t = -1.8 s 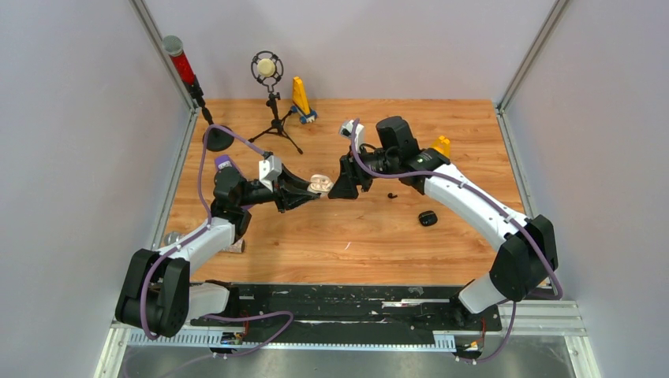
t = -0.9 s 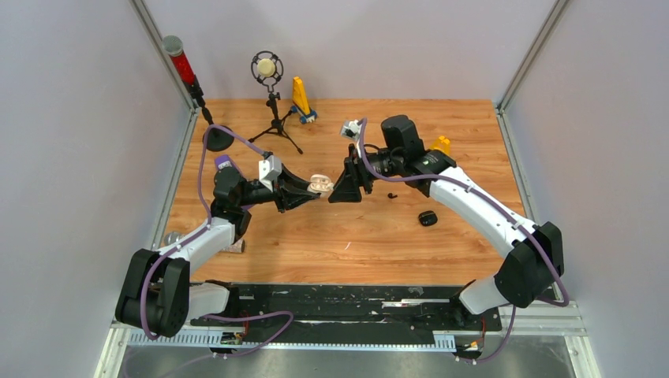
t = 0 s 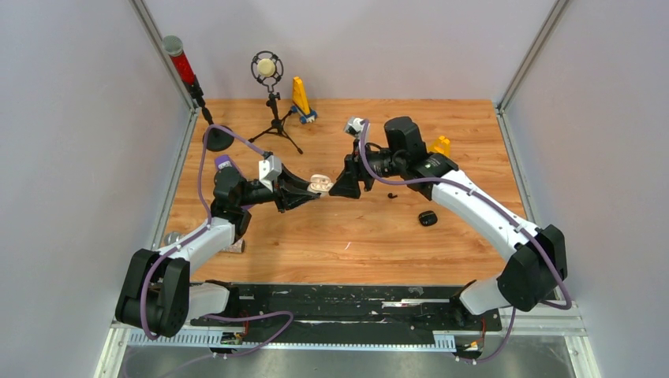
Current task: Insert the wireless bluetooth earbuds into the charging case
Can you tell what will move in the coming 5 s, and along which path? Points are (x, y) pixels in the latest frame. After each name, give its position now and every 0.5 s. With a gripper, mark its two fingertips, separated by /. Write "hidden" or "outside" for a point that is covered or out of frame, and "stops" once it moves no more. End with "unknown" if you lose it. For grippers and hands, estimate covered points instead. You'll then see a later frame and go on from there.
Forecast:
white charging case: (321, 185) (321, 185) (320, 185) (320, 185) (320, 185) (320, 185) (320, 185) (320, 185) (320, 185) (321, 188) (323, 200)
robot's left gripper: (318, 188)/(319, 194) (318, 188)/(319, 194) (318, 188)/(319, 194) (318, 188)/(319, 194) (318, 188)/(319, 194) (318, 188)/(319, 194) (318, 188)/(319, 194) (318, 188)/(319, 194) (318, 188)/(319, 194) (318, 191)/(319, 197) (321, 205)/(321, 211)
robot's right gripper: (329, 192)/(335, 181) (328, 198)/(333, 187) (327, 202)/(331, 191) (326, 207)/(329, 195) (332, 198)/(337, 185) (331, 197)/(337, 185) (330, 199)/(335, 188) (326, 204)/(330, 193) (319, 206)/(322, 194) (344, 201)/(343, 177) (354, 213)/(345, 194)

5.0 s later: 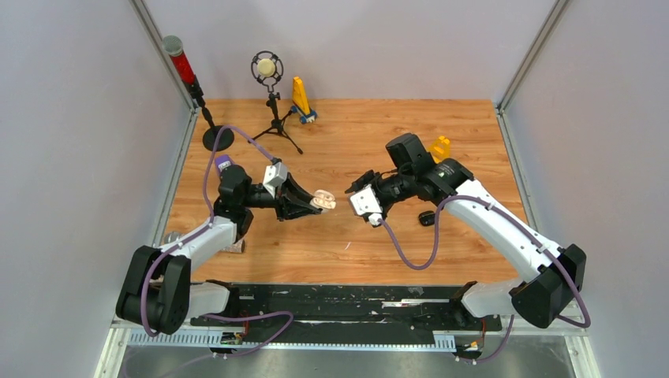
white charging case: (323, 200) (325, 209) (325, 213) (325, 214) stops
robot's left gripper: (321, 204)/(321, 211) (323, 214)/(322, 220) stops
robot's right gripper: (354, 213)/(345, 194) (348, 222)/(337, 207) (339, 226)/(331, 216) (338, 226)/(332, 220) (336, 227)/(331, 222) (335, 226)/(331, 220) (332, 225)/(329, 217) (320, 223)/(315, 202) (335, 229)/(326, 196) (331, 227)/(324, 191) (324, 222)/(320, 185)

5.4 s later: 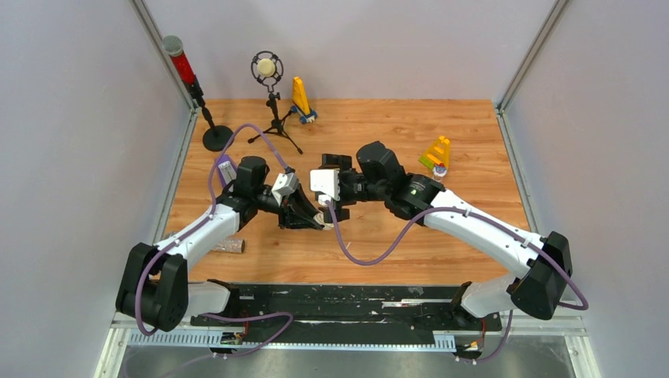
white charging case: (324, 219) (325, 218) (324, 220) (324, 220) (324, 220) (324, 218) (326, 208) (327, 203) stops
robot's left gripper: (324, 221)/(322, 227) (324, 222)/(322, 229) (324, 223)/(322, 229) (324, 223)/(322, 229) (324, 223)/(322, 229) (324, 222)/(322, 228) (324, 214)/(322, 220) (324, 204)/(323, 210) stops
robot's right gripper: (319, 208)/(318, 170) (333, 214)/(329, 176) (333, 226)/(326, 190) (332, 227)/(325, 191) (331, 225)/(324, 189) (330, 224)/(324, 188) (381, 117)/(402, 88) (373, 153)/(385, 139) (374, 164)/(381, 150) (377, 174)/(379, 160) (376, 174)/(377, 160)

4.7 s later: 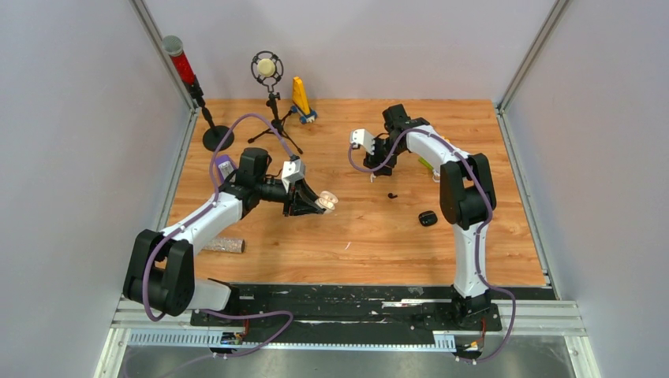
white charging case: (327, 202) (327, 202) (327, 202) (327, 199) (326, 193) (325, 186) stops
robot's left gripper: (324, 205)/(324, 211) (324, 206)/(324, 211) (324, 205)/(324, 211) (324, 205)/(324, 211) (324, 198)/(325, 203) (322, 190)/(324, 194) stops
robot's right gripper: (376, 174)/(377, 160) (376, 177)/(376, 163) (374, 177)/(375, 167) (373, 175)/(373, 171) (372, 169)/(372, 166) (373, 148)/(374, 145) (380, 148)/(384, 139) (373, 161)/(378, 150) (367, 162)/(373, 150) (370, 169)/(377, 160) (375, 170)/(381, 162)

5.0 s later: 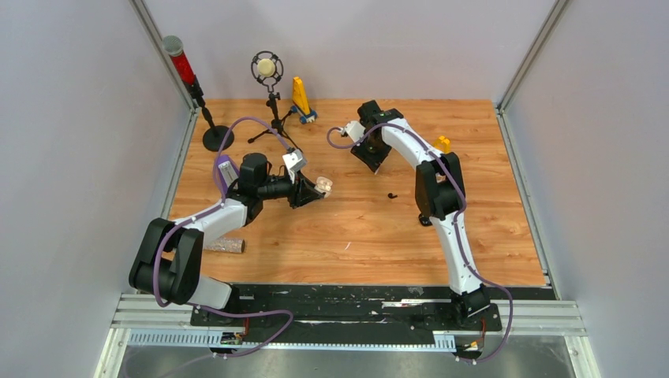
white charging case: (323, 186) (323, 185) (323, 185) (323, 185) (323, 185) (323, 184) (328, 192) (331, 198) (332, 197) (334, 189) hidden
robot's left gripper: (321, 191)/(324, 195) (322, 190)/(324, 194) (322, 190)/(324, 194) (322, 190)/(324, 194) (322, 190)/(324, 194) (322, 189)/(324, 193) (328, 193)/(329, 198) (331, 204)/(331, 209) (332, 204)/(332, 208) (336, 191)/(336, 194) (334, 186)/(334, 189)
robot's right gripper: (375, 170)/(381, 162) (375, 169)/(379, 164) (376, 171)/(380, 165) (375, 169)/(378, 165) (372, 168)/(374, 165) (372, 148)/(375, 144) (349, 159)/(352, 154) (327, 175)/(329, 170) (329, 181)/(332, 175) (335, 167)/(338, 163) (330, 171)/(334, 167)

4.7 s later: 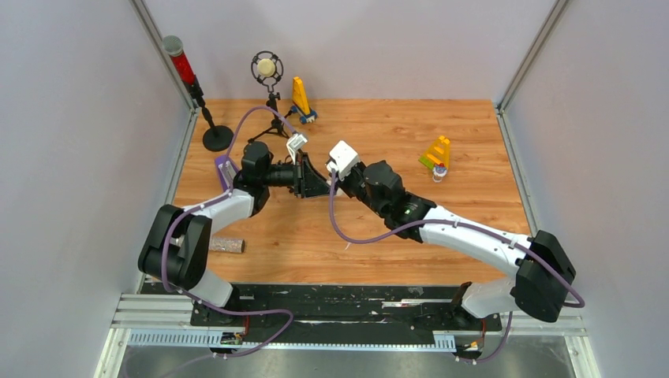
robot's left gripper: (335, 189)/(336, 191) (333, 186)/(334, 189) (333, 186)/(333, 189) (331, 186)/(332, 188) (330, 187)/(331, 189) (329, 184)/(330, 186) (328, 184)/(328, 188) (325, 193)/(325, 198) stops
robot's right gripper: (333, 169)/(337, 165) (330, 171)/(334, 167) (326, 174)/(330, 169) (325, 175)/(329, 170) (324, 177)/(329, 172) (319, 185)/(325, 177) (325, 170)/(335, 157) (326, 170)/(338, 153) (315, 187)/(329, 166) (319, 189)/(332, 167) (324, 189)/(337, 165)

